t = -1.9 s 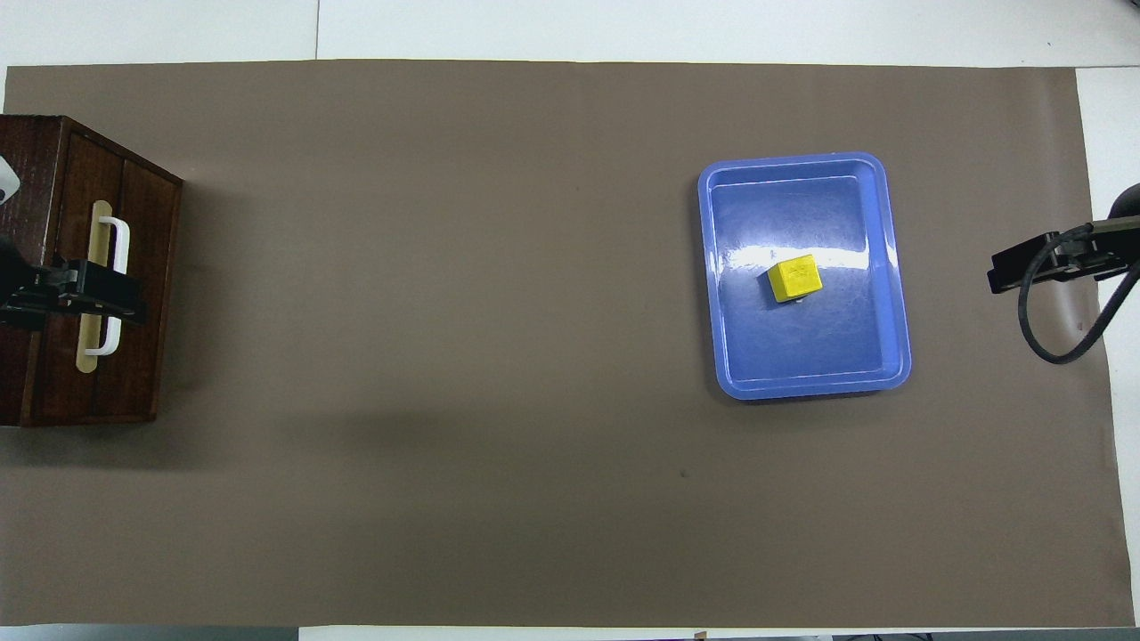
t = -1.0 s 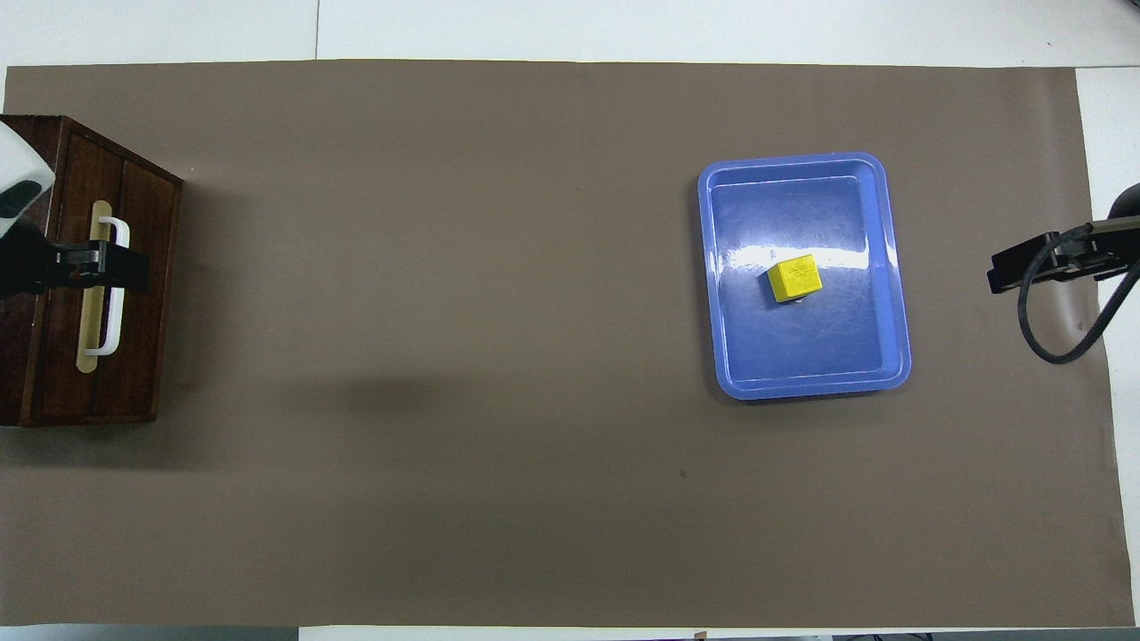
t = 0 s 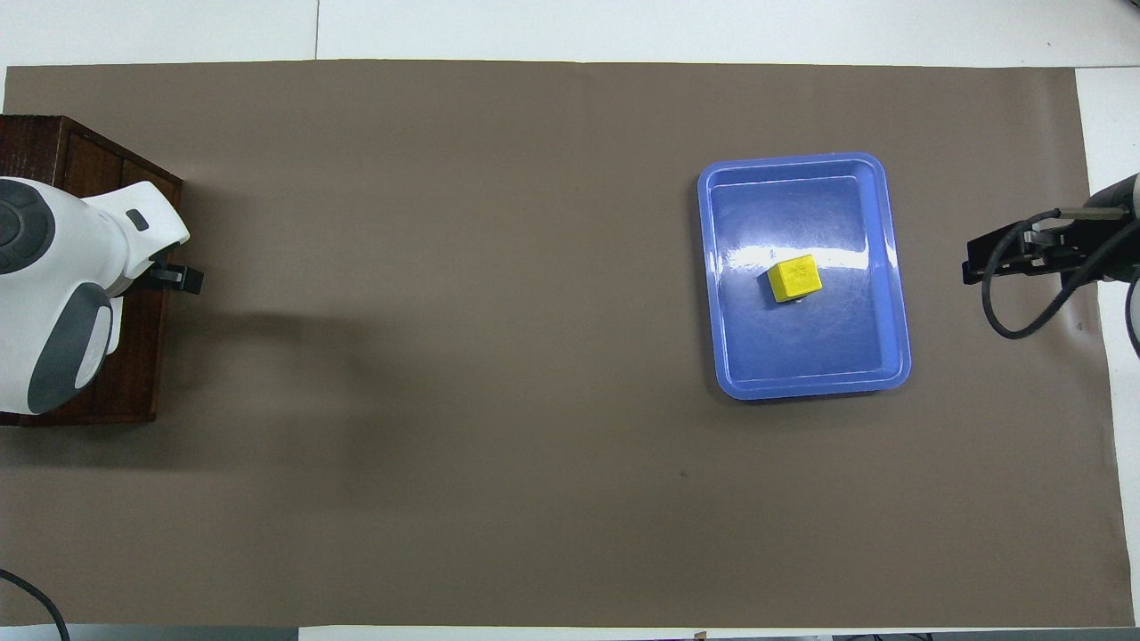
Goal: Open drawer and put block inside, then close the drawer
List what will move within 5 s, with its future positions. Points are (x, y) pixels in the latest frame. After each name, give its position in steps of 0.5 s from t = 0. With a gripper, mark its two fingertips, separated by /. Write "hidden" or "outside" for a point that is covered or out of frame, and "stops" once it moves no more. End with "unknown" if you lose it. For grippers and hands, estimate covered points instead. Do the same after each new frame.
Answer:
yellow block: (794, 278) (794, 278) (794, 278) (794, 278) (794, 278) (794, 278) (793, 280) (786, 270) (731, 242) (618, 243) (547, 262)
wooden drawer with white handle: (68, 280) (85, 278) (118, 278) (130, 278) stops
robot's left gripper: (174, 278)/(91, 263) (204, 282)/(126, 267) (290, 276)/(215, 263) (304, 276)/(231, 266) (265, 252)/(176, 258) (301, 277)/(211, 325) (345, 252)/(308, 334) (367, 225)/(368, 305) (367, 228)/(373, 307) (401, 236)/(408, 312) (498, 247)/(511, 319)
robot's right gripper: (1060, 278)/(967, 273) (938, 312)/(878, 261) (872, 321)/(840, 259) (837, 316)/(815, 255) (824, 306)/(806, 245) (819, 309)/(801, 249) (808, 298)/(798, 262) (797, 290)/(786, 255) (759, 256)/(748, 217) (635, 264)/(626, 223) (555, 285)/(549, 243)

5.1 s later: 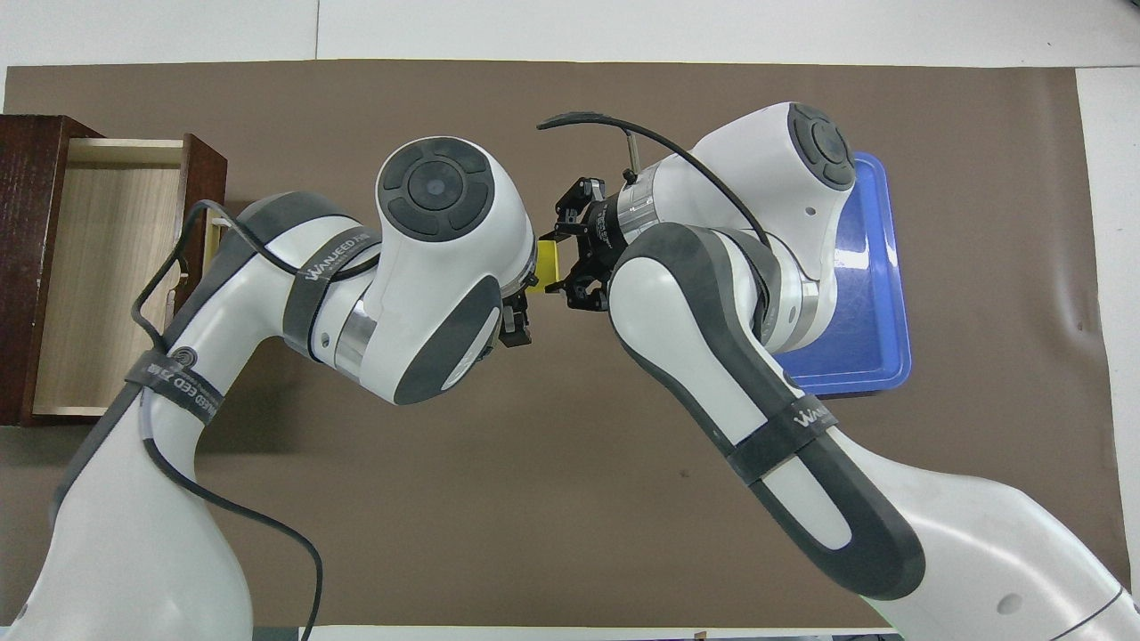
yellow block: (540, 264) (538, 264) (536, 264) (520, 258) (322, 239) (166, 269) (100, 303) (134, 315) (134, 315) (134, 315) hidden
wooden drawer with white handle: (130, 278) (130, 278) (130, 278) (130, 278) (130, 278) (130, 278) (130, 278) (130, 278) (130, 278) (117, 279) (79, 281)
robot's left gripper: (503, 246)/(515, 318) (519, 244)/(529, 305) (518, 249)/(524, 291) (511, 244)/(518, 286) (321, 220)/(319, 269) (62, 226)/(49, 276) (104, 287)/(91, 330) (132, 286)/(123, 338) (152, 231)/(140, 312) (195, 250)/(184, 322) (97, 258)/(79, 331)
robot's right gripper: (551, 286)/(545, 244) (546, 287)/(541, 244) (548, 287)/(543, 245) (551, 285)/(547, 230) (588, 265)/(587, 189) (703, 253)/(685, 176) (840, 271)/(785, 211) (1019, 260)/(934, 243) (1109, 258)/(1010, 271) (1085, 271)/(992, 279) (1086, 274)/(994, 281)

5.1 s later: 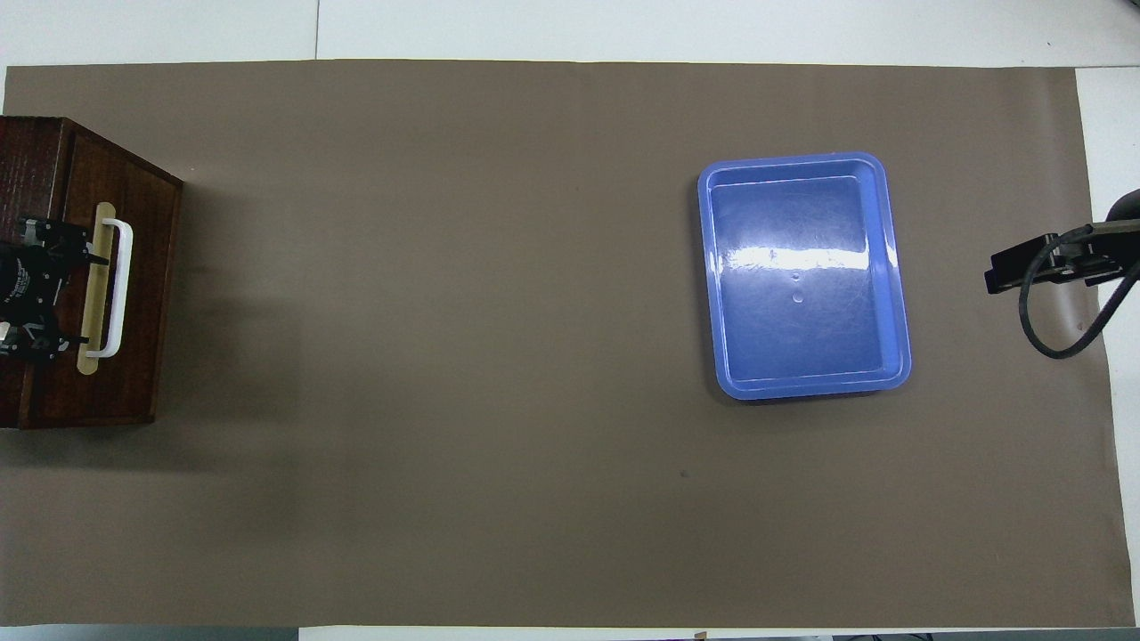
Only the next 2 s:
robot's left gripper: (90, 261)/(71, 333) (87, 262)/(40, 333) (140, 299)/(49, 343) (167, 292)/(73, 308) (176, 294)/(81, 303)

